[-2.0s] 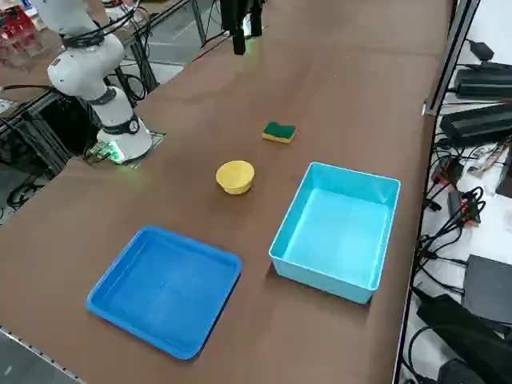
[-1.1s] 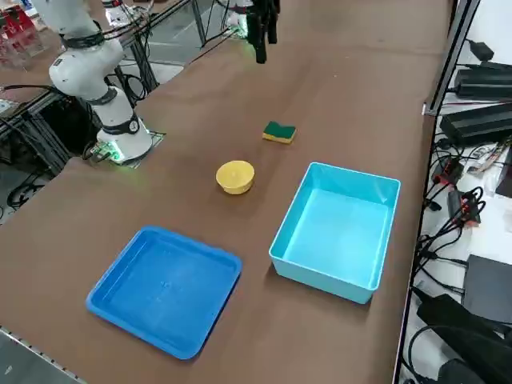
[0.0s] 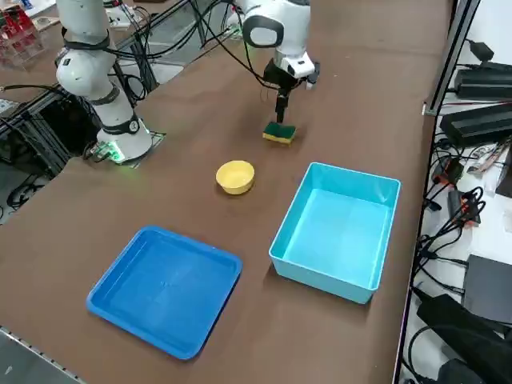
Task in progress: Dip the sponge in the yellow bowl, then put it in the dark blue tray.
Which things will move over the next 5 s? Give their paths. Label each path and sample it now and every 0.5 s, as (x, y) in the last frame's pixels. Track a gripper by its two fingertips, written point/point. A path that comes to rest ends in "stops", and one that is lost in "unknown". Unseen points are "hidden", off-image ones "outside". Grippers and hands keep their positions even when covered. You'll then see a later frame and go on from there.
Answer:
green and yellow sponge: (279, 133) (279, 133) (279, 133) (279, 133) (279, 133) (278, 134) (273, 133) (266, 132) (252, 137) (236, 148) (226, 160)
gripper: (280, 121)/(285, 106) (276, 134)/(282, 119) (273, 138)/(280, 123) (272, 140)/(279, 125) (271, 142)/(278, 128) (272, 142)/(278, 130) (272, 142)/(277, 131) (263, 139)/(270, 128) (242, 143)/(250, 131) (224, 157)/(233, 143) (215, 169)/(225, 154)

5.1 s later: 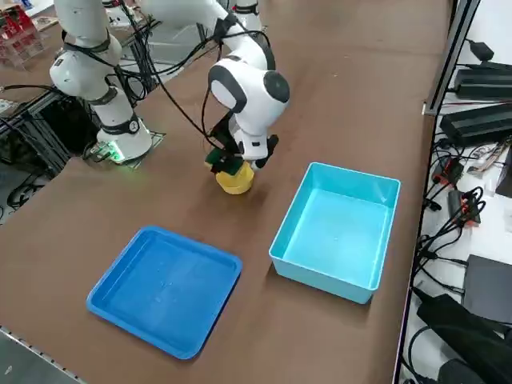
green and yellow sponge: (223, 163) (226, 166) (229, 170) (231, 172) (231, 173) (232, 174) (233, 170) (231, 165) (229, 162) stops
gripper: (214, 171)/(224, 156) (216, 177)/(227, 163) (219, 178)/(229, 163) (222, 181)/(231, 166) (222, 184)/(231, 169) (222, 184)/(231, 170) (223, 179)/(232, 164) (222, 172)/(231, 157) (219, 169)/(228, 153) stops

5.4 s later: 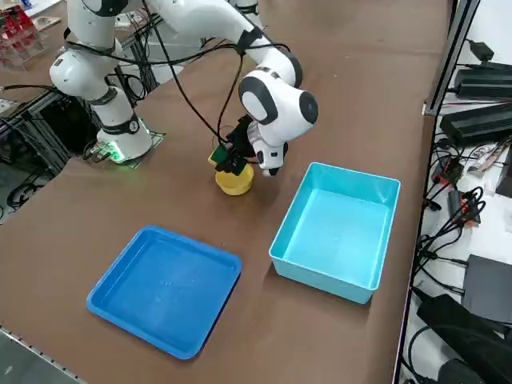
green and yellow sponge: (227, 161) (212, 172) (196, 183) (173, 230) (150, 276) (153, 278) (157, 281) (160, 283) stops
gripper: (218, 168)/(227, 153) (210, 169)/(221, 155) (182, 193)/(196, 177) (149, 246)/(165, 227) (137, 285)/(152, 264) (142, 293)/(157, 271) (145, 296)/(165, 268) (151, 282)/(170, 253) (163, 231)/(182, 200) (202, 146)/(216, 118) (235, 88)/(250, 65)

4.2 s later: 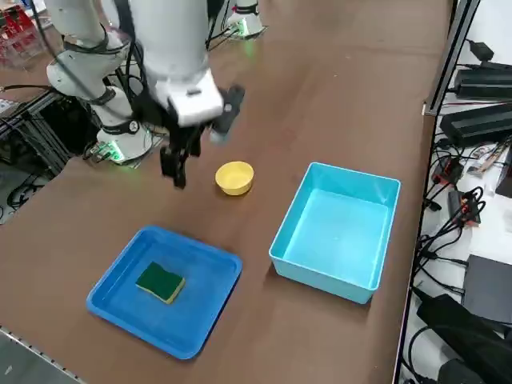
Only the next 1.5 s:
gripper: (180, 185)/(196, 155) (222, 116)/(235, 90) (241, 72)/(256, 50) (235, 55)/(252, 38)

